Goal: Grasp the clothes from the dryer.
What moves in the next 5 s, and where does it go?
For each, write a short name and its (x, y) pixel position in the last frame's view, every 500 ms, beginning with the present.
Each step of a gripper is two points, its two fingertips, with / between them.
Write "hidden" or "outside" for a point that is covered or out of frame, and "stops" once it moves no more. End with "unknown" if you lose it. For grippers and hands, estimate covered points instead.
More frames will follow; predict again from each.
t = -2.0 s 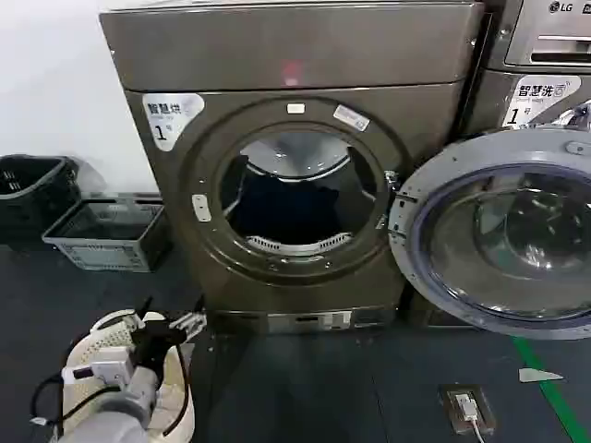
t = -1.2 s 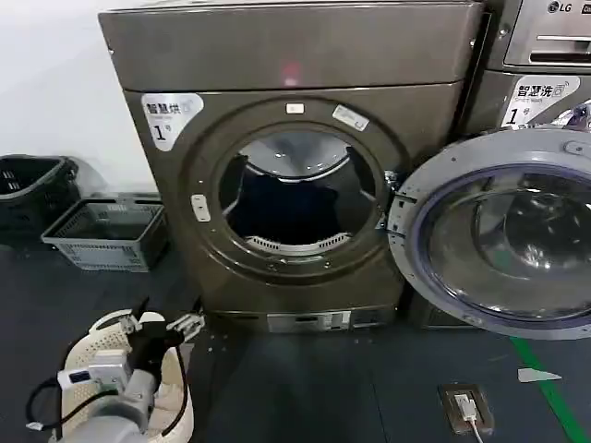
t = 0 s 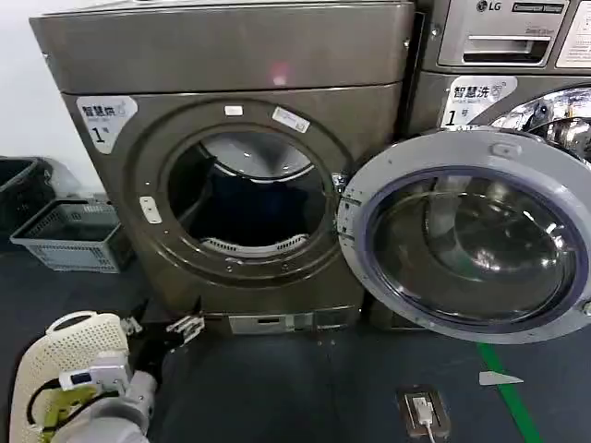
dark navy garment: (249, 212) (237, 213) (234, 215) (231, 217) (230, 225) (228, 234) (226, 245) (228, 257) (228, 272) (227, 288) (226, 295)

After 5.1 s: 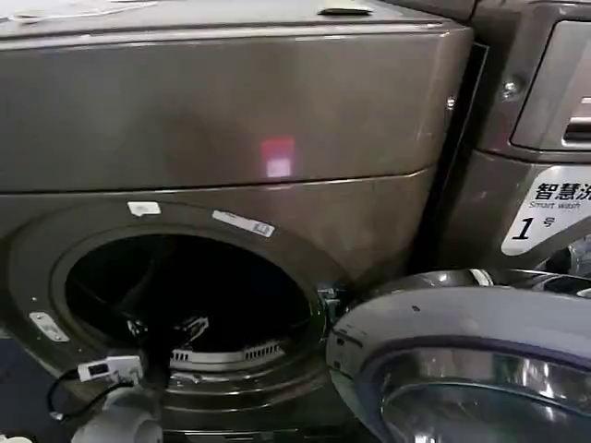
robot gripper: (151, 299)/(203, 298) (154, 281)/(201, 279) (150, 263)/(195, 260) (162, 248)/(205, 249) (167, 263)/(210, 266) (164, 282)/(205, 286) (167, 296)/(207, 301) (173, 299)/(211, 303) (182, 301)/(207, 305) (195, 300)/(201, 302) (211, 272)/(218, 274)

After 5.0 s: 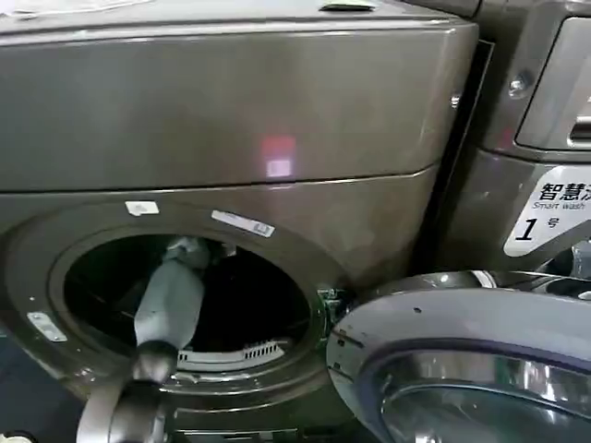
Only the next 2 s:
dark navy garment: (229, 292) (233, 284) stops
robot gripper: (211, 272)/(218, 274) (219, 246)/(225, 247) (220, 239)/(226, 240) stops

